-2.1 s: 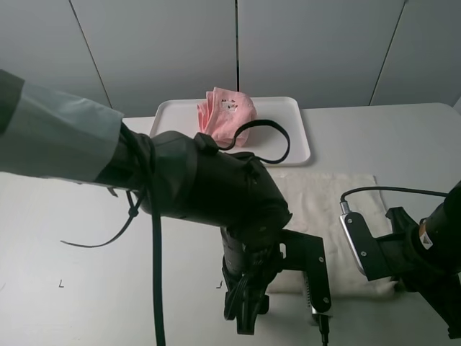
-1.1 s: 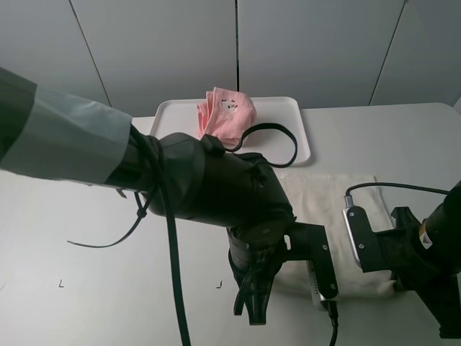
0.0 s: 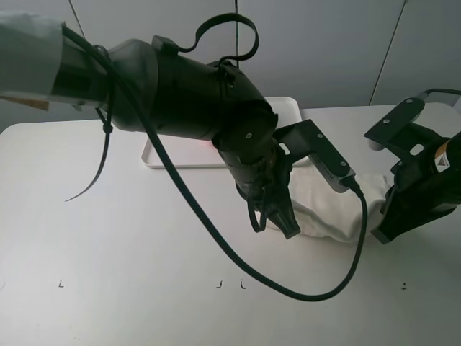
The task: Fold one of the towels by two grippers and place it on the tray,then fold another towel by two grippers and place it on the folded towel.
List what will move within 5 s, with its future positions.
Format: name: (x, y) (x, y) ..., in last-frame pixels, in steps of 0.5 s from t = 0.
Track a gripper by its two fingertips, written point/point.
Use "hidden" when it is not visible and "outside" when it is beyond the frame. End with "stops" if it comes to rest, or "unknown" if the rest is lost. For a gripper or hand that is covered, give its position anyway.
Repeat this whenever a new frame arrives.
cream towel: (328, 204) (331, 201) (331, 196) (330, 192) (329, 194) stops
left gripper: (285, 202)/(287, 197) (279, 188)/(280, 184) (275, 180)/(277, 176) (272, 174)/(274, 170) (270, 181)/(268, 165) (259, 183)/(268, 172) (243, 180)/(269, 183) (230, 180)/(269, 195) (225, 190)/(263, 204) stops
right gripper: (380, 208)/(381, 213) (360, 205)/(362, 209) (351, 194)/(353, 199) (347, 188)/(349, 192) (349, 169)/(356, 191) (355, 170)/(378, 188) (363, 178)/(404, 184) (368, 185)/(424, 181) (365, 191)/(420, 186) (362, 198)/(414, 193) (362, 200)/(412, 197)

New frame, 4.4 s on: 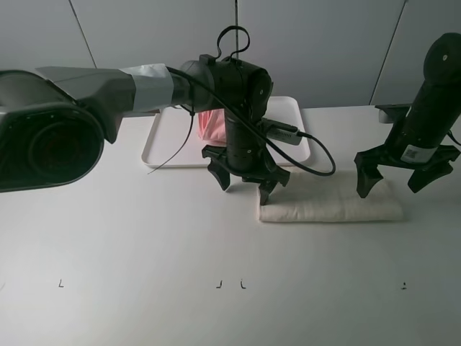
cream towel: (328, 196) (327, 197) (326, 197) (326, 197) (325, 197) (325, 197) (325, 197) (318, 196) (306, 194) (294, 194) (287, 192)
right gripper: (362, 197)/(414, 192) (362, 199)/(413, 196) (361, 201)/(411, 200) (367, 202)/(401, 201) (372, 202)/(387, 201) (371, 202)/(376, 201) (372, 196)/(376, 196) (356, 185)/(360, 187) (330, 172)/(333, 175) (307, 172)/(310, 177) (286, 173)/(289, 178)

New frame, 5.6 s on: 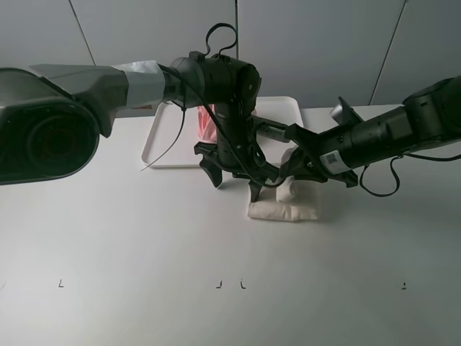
cream towel: (285, 191) (285, 192) (283, 192) (282, 192) (282, 192) (282, 192) (282, 192) (283, 192) (279, 196) (277, 178) (256, 103)
left gripper: (217, 187)/(254, 202) (216, 187)/(253, 202) (214, 158)/(251, 171) (212, 129)/(247, 139) (212, 125)/(247, 137) (215, 130)/(250, 140) (214, 134)/(248, 145) (213, 137)/(246, 150) (213, 132)/(246, 144) (184, 124)/(218, 133) (142, 124)/(178, 130)
right gripper: (280, 172)/(283, 176) (277, 168)/(289, 178) (268, 170)/(289, 185) (267, 170)/(295, 188) (304, 161)/(326, 182) (300, 175)/(322, 194) (296, 181)/(318, 197) (294, 187)/(314, 199) (294, 195)/(302, 198) (291, 173)/(297, 175) (269, 93)/(274, 95)

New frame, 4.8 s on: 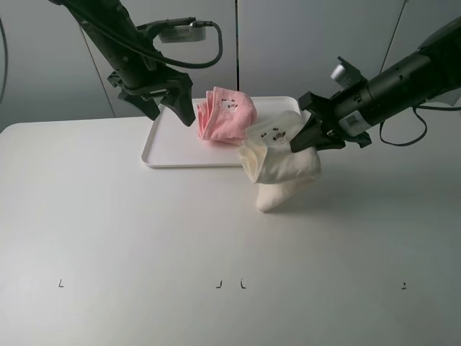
cream towel: (279, 157) (231, 49) (203, 56) (224, 100) (228, 104) (233, 107) (237, 111) stops
left gripper: (154, 120)/(189, 126) (130, 128)/(167, 135) (138, 125)/(174, 131) (138, 125)/(174, 131) (139, 128)/(174, 134) (139, 131)/(175, 136) (140, 133)/(175, 138) (104, 123)/(145, 128) (23, 124)/(36, 127) outside outside
right gripper: (291, 149)/(297, 151) (244, 37)/(249, 40) (213, 45)/(218, 48) (233, 91)/(238, 93) (236, 94)/(253, 96) (238, 96)/(267, 98) (241, 99)/(282, 101) (271, 34)/(322, 33) (357, 77)/(375, 87) outside outside

